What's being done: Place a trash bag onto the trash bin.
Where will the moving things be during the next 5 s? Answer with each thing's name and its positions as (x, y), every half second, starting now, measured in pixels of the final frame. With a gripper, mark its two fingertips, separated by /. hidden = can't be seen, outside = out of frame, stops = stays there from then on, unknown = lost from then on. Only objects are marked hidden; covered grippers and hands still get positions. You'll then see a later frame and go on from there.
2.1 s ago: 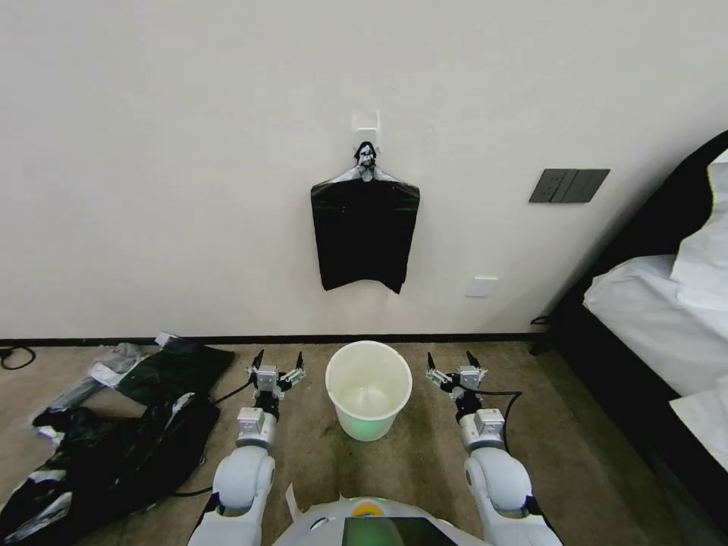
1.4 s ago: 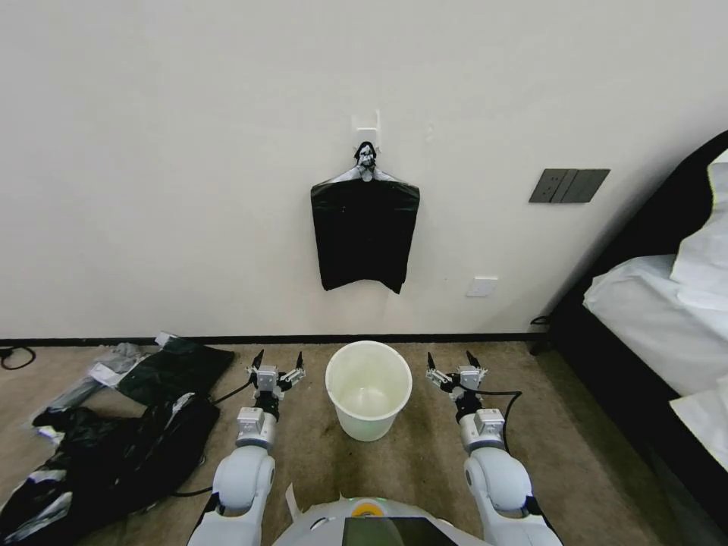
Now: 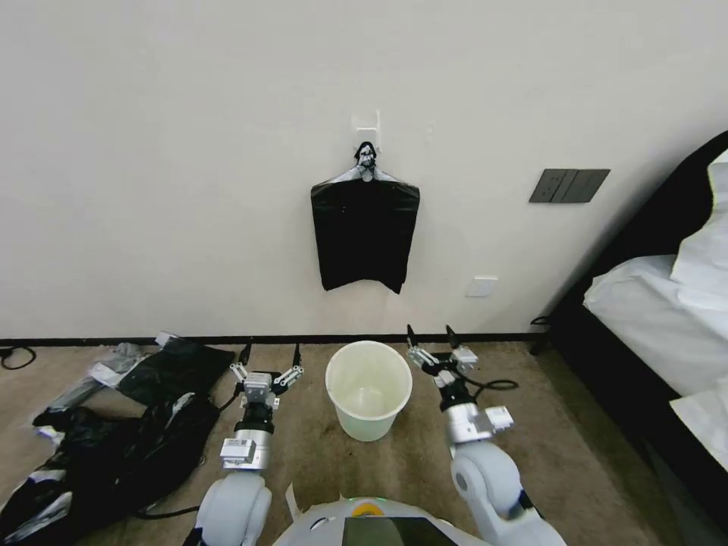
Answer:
robot's right gripper: (449, 328)/(412, 327) (414, 286)/(385, 283) (373, 246)/(352, 230) (372, 201)/(361, 172) (367, 185)/(354, 157) (371, 180)/(357, 153) (369, 172)/(354, 145) (366, 171)/(351, 144) (363, 164)/(354, 148) (359, 161)/(359, 159) (361, 160)/(361, 160)

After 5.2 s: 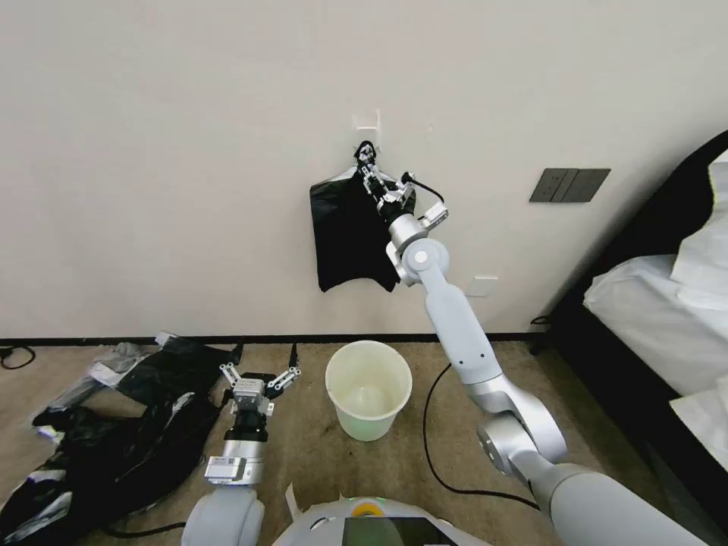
robot's right gripper: (363, 161)/(360, 156) (360, 159)/(360, 159) (363, 162)/(363, 162) (358, 184)/(358, 184) (355, 220)/(355, 220) (357, 255)/(357, 255) (357, 283)/(357, 283) (359, 302)/(359, 302) (360, 311)/(360, 311) stops

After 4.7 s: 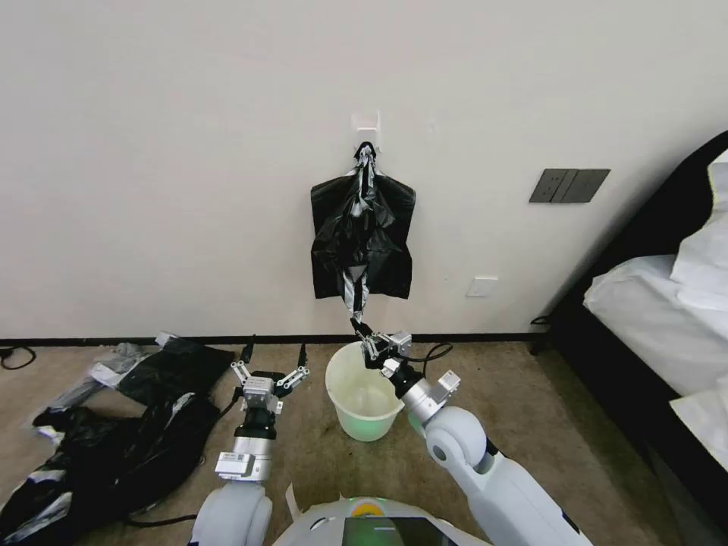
black trash bag: (362, 241) (369, 237) (373, 231) (374, 231) (374, 232) (374, 232) (374, 232) (373, 232) (373, 232) (371, 234) (365, 233)
robot's left gripper: (255, 336)/(304, 341) (256, 320)/(305, 326) (306, 259)/(350, 286) (347, 231)/(383, 263) (357, 226)/(391, 258) (370, 236)/(392, 259) (363, 238)/(376, 251) (359, 241)/(360, 242) (376, 232)/(376, 232) (354, 223)/(354, 223) (326, 225)/(326, 225)
robot's right gripper: (353, 320)/(353, 320) (369, 295)/(368, 295) (378, 283)/(378, 283) (378, 283)/(378, 284) (381, 283)/(381, 283) (382, 281)/(382, 281) (385, 279)/(385, 279) (386, 276)/(386, 276) (390, 275)/(390, 275) (389, 275)/(388, 275) (382, 273)/(382, 273)

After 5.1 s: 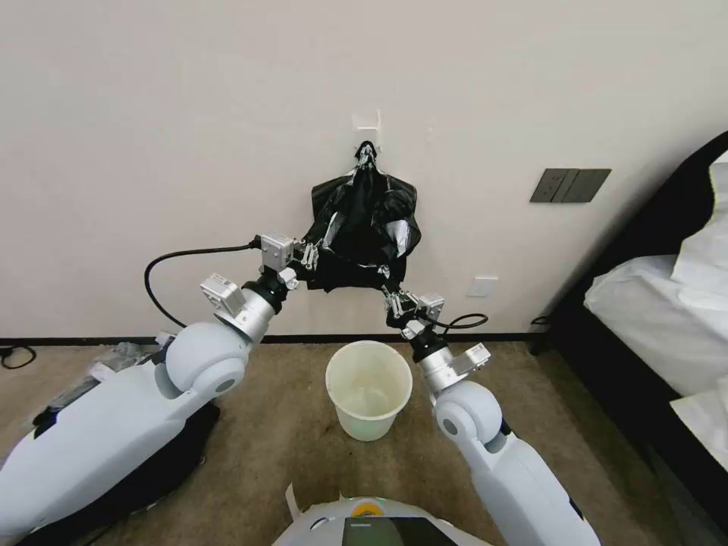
black trash bag: (363, 233) (361, 232) (360, 232) (360, 232) (359, 232) (358, 232) (360, 233) (365, 236) (373, 255) (377, 291) (374, 320)
robot's left gripper: (326, 225)/(326, 226) (327, 226)/(327, 226) (329, 230)/(329, 231) (330, 230)/(330, 230) (334, 232)/(334, 232) (332, 230)/(332, 231) (330, 231)/(330, 231) (326, 243)/(326, 243) (330, 254)/(330, 254) (323, 251)/(323, 251) (329, 257)/(329, 257)
robot's right gripper: (383, 274)/(380, 274) (431, 266)/(402, 271) (408, 200)/(366, 223) (385, 206)/(349, 229) (391, 221)/(362, 238) (396, 233)/(384, 240) (392, 226)/(392, 227) (403, 215)/(403, 216) (416, 254)/(416, 254) (419, 255)/(419, 255) (411, 278)/(410, 278)

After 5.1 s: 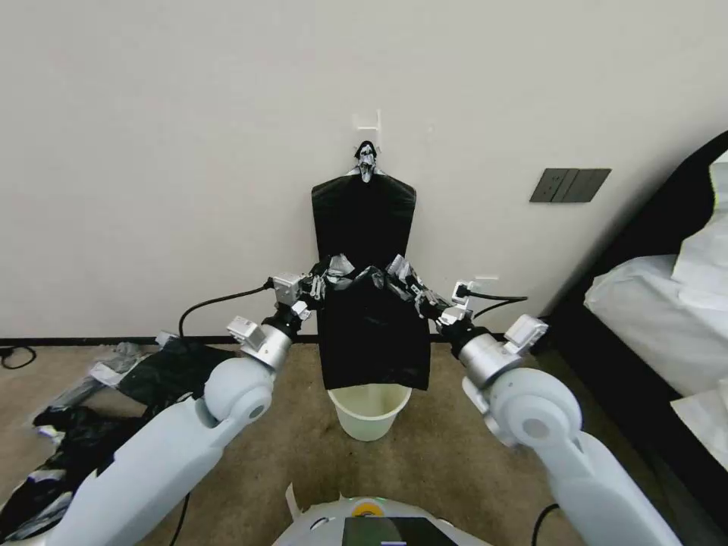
black trash bag: (373, 326) (369, 337) (366, 347) (368, 361) (372, 366) (371, 373) (368, 383) (366, 393) stops
robot's left gripper: (330, 257)/(330, 257) (331, 266)/(331, 266) (332, 290)/(333, 290) (341, 325)/(341, 325) (334, 352)/(334, 352) (323, 380)/(323, 380) (314, 394)/(314, 394) (315, 400)/(315, 400) (318, 388)/(318, 388) (299, 398)/(318, 400) (279, 392)/(317, 395)
robot's right gripper: (409, 277)/(409, 277) (392, 291)/(392, 291) (397, 331)/(397, 331) (414, 350)/(414, 350) (419, 378)/(419, 378) (415, 404)/(415, 404) (407, 418)/(407, 418) (406, 419)/(405, 419) (403, 416)/(403, 416) (416, 424)/(399, 420) (441, 432)/(403, 425)

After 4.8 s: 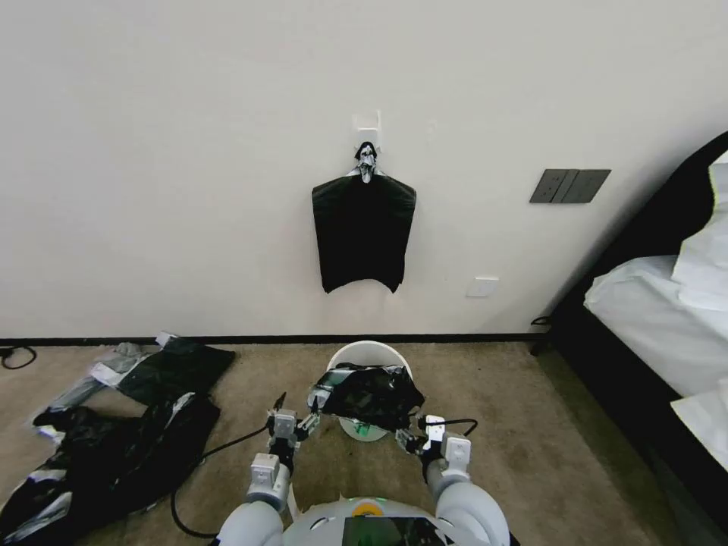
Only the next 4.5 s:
black trash bag: (369, 395) (369, 395) (370, 395) (370, 395) (370, 395) (370, 395) (370, 395) (362, 391) (366, 369) (369, 365)
pale green trash bin: (369, 389) (369, 389) (369, 389) (369, 389) (369, 389) (369, 389) (369, 389) (366, 386) (378, 364) (386, 365)
robot's left gripper: (285, 394)/(316, 396) (277, 378)/(316, 384) (245, 347)/(289, 350) (222, 346)/(270, 347) (237, 361)/(286, 364) (237, 366)/(286, 369) (234, 365)/(284, 367) (235, 362)/(284, 363) (234, 357)/(283, 358) (243, 349)/(290, 351)
robot's right gripper: (430, 429)/(400, 423) (446, 418)/(406, 415) (462, 331)/(421, 335) (423, 306)/(399, 320) (393, 325)/(376, 343) (385, 338)/(372, 356) (377, 344)/(372, 352) (375, 349)/(373, 350) (395, 330)/(394, 330) (422, 337)/(420, 337)

